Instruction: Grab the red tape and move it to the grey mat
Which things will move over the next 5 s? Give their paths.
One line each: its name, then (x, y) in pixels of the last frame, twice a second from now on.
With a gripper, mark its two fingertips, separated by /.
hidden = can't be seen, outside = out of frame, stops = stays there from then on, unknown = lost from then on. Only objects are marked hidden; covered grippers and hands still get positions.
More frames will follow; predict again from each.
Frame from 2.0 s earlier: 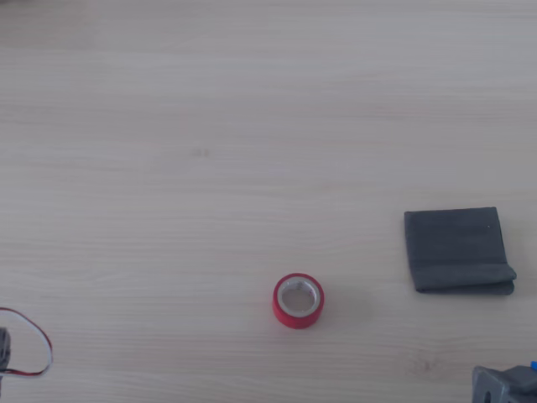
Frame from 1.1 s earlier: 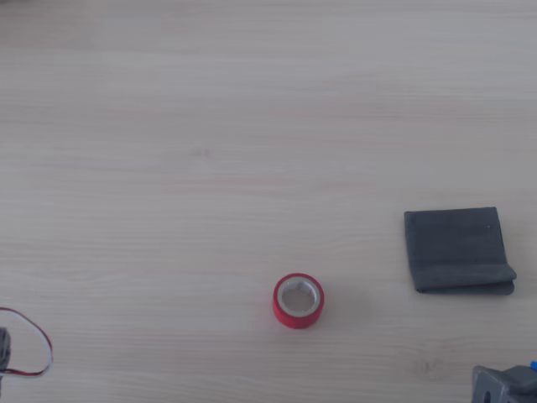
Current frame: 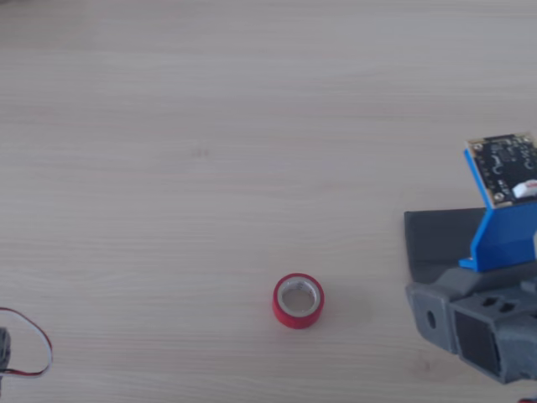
red tape roll: (298, 301) (298, 301) (298, 301) (298, 301) (298, 301) (311, 313) (327, 330) (337, 339) stops
grey robot gripper: (409, 288)/(415, 288) (331, 260)/(338, 261) (304, 291)/(329, 287) (304, 288)/(329, 284) (304, 284)/(329, 281) (302, 271)/(324, 269) (299, 256)/(318, 255) (302, 257)/(323, 255) (314, 284)/(343, 276) (326, 311)/(362, 297) (334, 343)/(368, 332)

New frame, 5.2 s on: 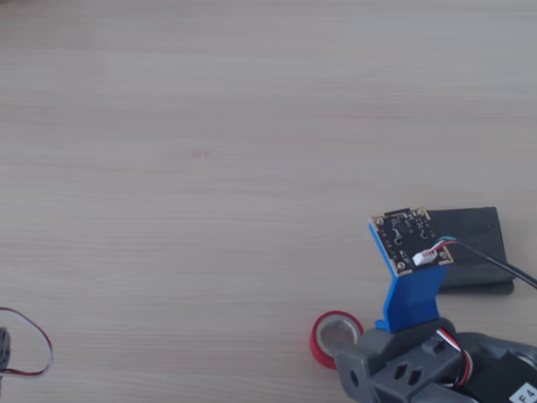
red tape roll: (337, 339) (337, 339) (341, 343) (344, 346) (342, 341) (339, 302) (378, 216) (465, 202) (505, 212) (497, 215) (479, 214)
grey robot gripper: (337, 356)/(371, 346) (349, 341)/(379, 336) (350, 342)/(375, 340) (351, 343)/(372, 343) (352, 339)/(364, 340) (348, 298)/(361, 301) (388, 212)/(401, 215) (476, 202)/(488, 204) (516, 213)/(527, 215) (506, 217)/(518, 218) (487, 217)/(498, 218)

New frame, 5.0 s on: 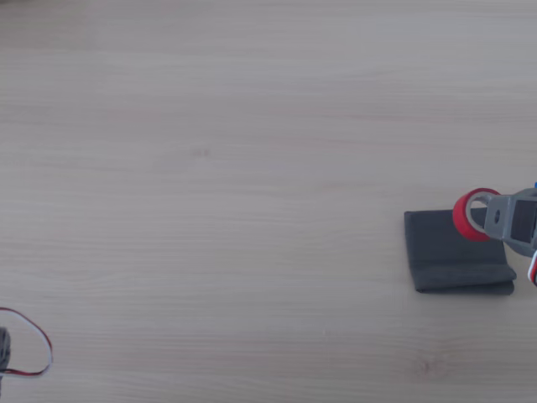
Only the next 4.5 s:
red tape roll: (479, 214) (472, 222) stops
grey robot gripper: (487, 217)/(498, 218) (480, 220)/(498, 221) (475, 208)/(496, 207) (470, 185)/(493, 183) (486, 187)/(501, 190) (491, 225)/(501, 232) (489, 274)/(497, 277) (480, 324)/(488, 326) (478, 344)/(485, 346) (475, 365)/(481, 366)

